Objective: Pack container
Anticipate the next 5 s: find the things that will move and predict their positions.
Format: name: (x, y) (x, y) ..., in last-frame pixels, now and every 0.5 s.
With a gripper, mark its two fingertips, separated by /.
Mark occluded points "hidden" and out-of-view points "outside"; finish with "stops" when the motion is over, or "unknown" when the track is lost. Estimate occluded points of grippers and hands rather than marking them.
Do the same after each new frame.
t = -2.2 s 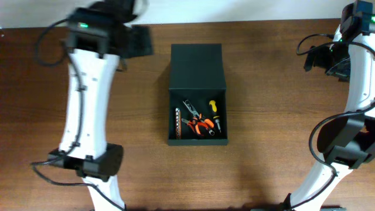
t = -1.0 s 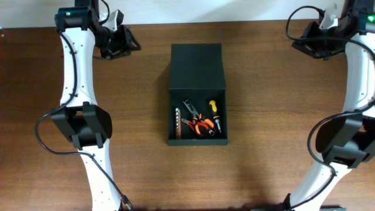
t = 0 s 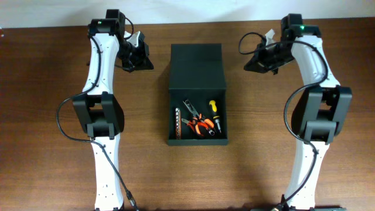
dark green hinged box: (197, 94) (197, 94) (197, 94) (197, 94) (197, 94) (197, 94) (197, 94) (196, 93) (195, 85) (194, 77) (195, 84)
robot's left gripper: (154, 67)/(154, 67) (159, 75)/(159, 75) (169, 78)/(169, 78) (170, 79)/(170, 79) (170, 79)/(170, 79) (172, 80)/(172, 80) (175, 80)/(175, 80) (174, 77)/(174, 77) (175, 67)/(175, 67) (177, 71)/(177, 71) (179, 59)/(179, 59)
robot's right gripper: (244, 68)/(244, 68) (237, 70)/(237, 70) (235, 79)/(235, 79) (224, 78)/(224, 78) (224, 77)/(224, 77) (222, 81)/(222, 81) (220, 80)/(220, 80) (217, 74)/(217, 74) (217, 62)/(217, 62) (217, 60)/(217, 60) (220, 56)/(220, 56)

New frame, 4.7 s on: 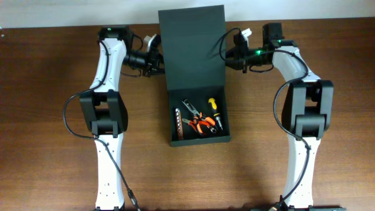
dark green hinged box: (195, 74) (195, 88) (196, 99) (200, 115) (200, 120) stops
robot's left gripper: (177, 67)/(177, 67) (181, 58)/(181, 58) (194, 61)/(194, 61) (196, 61)/(196, 61) (201, 65)/(201, 65) (169, 63)/(169, 63) (156, 81)/(156, 81) (143, 103)/(143, 103) (141, 117)/(141, 117) (141, 105)/(155, 103) (131, 105)/(162, 102)
robot's right gripper: (217, 59)/(217, 59) (221, 60)/(221, 60) (226, 69)/(226, 69) (231, 74)/(231, 74) (239, 82)/(239, 82) (263, 97)/(263, 97) (266, 96)/(266, 96) (267, 125)/(268, 125) (275, 164)/(276, 164) (255, 142)/(286, 140) (251, 136)/(282, 135)

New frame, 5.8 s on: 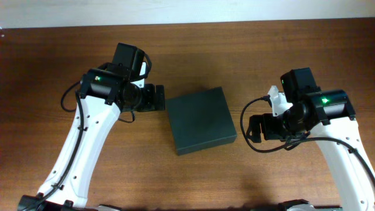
robot's right gripper: (248, 135)/(278, 135) (255, 139)/(286, 136) (269, 143)/(303, 139) (276, 95)/(316, 88) (282, 110)/(322, 106) (280, 117)/(318, 113) (277, 119)/(315, 115) (269, 121)/(303, 117) (262, 128)/(293, 124) stops

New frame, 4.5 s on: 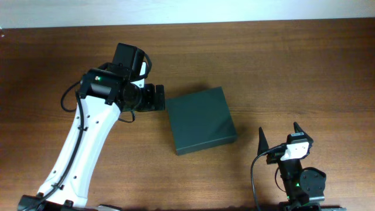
robot's left gripper: (131, 105)/(162, 102) (131, 105)/(162, 102) (131, 105)/(162, 103) (130, 77)/(162, 76) (109, 104)/(140, 103) (101, 111)/(133, 113) (95, 115)/(130, 120) (94, 120)/(129, 126) (92, 125)/(124, 123) (99, 133)/(128, 129) (99, 133)/(129, 130)

